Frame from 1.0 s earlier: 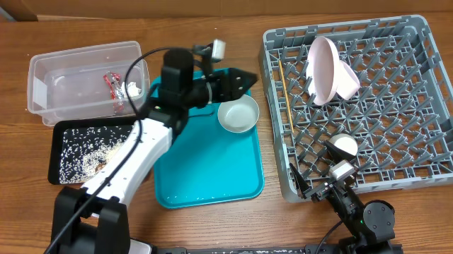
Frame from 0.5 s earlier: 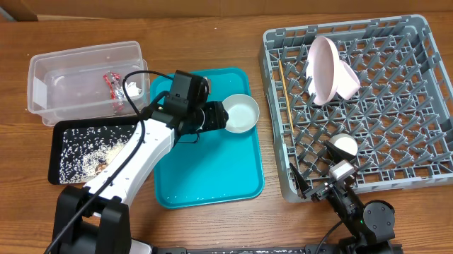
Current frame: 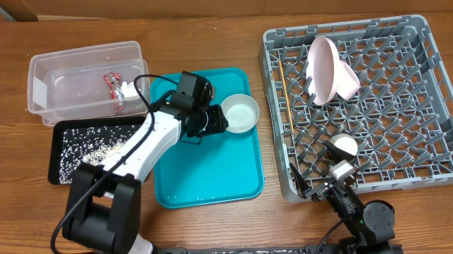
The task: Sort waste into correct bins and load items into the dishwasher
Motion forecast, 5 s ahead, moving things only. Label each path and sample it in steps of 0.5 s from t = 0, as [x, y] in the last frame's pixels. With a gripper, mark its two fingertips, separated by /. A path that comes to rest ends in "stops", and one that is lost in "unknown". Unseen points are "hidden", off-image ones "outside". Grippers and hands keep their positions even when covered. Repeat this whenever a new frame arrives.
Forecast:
small white bowl: [239, 114] hidden [239, 114] [253, 98] [278, 71] [296, 59] [302, 68] [303, 76] [295, 79] [289, 82] [289, 82]
robot's left gripper: [217, 126]/[228, 124] [249, 123]/[261, 138] [242, 121]/[252, 136] [246, 135]/[246, 135] [272, 67]/[272, 67] [326, 65]/[326, 65] [324, 63]/[324, 63] [304, 64]/[307, 58] [277, 65]/[284, 44] [266, 73]/[275, 49] [172, 119]/[208, 106]

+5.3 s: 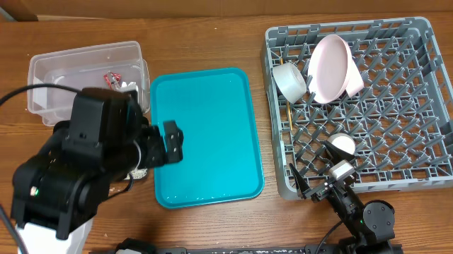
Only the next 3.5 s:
robot's left gripper: [138, 143]/[181, 136] [148, 87]/[193, 100] [145, 122]/[185, 135] [137, 142]/[178, 154] [151, 146]/[187, 159] stops

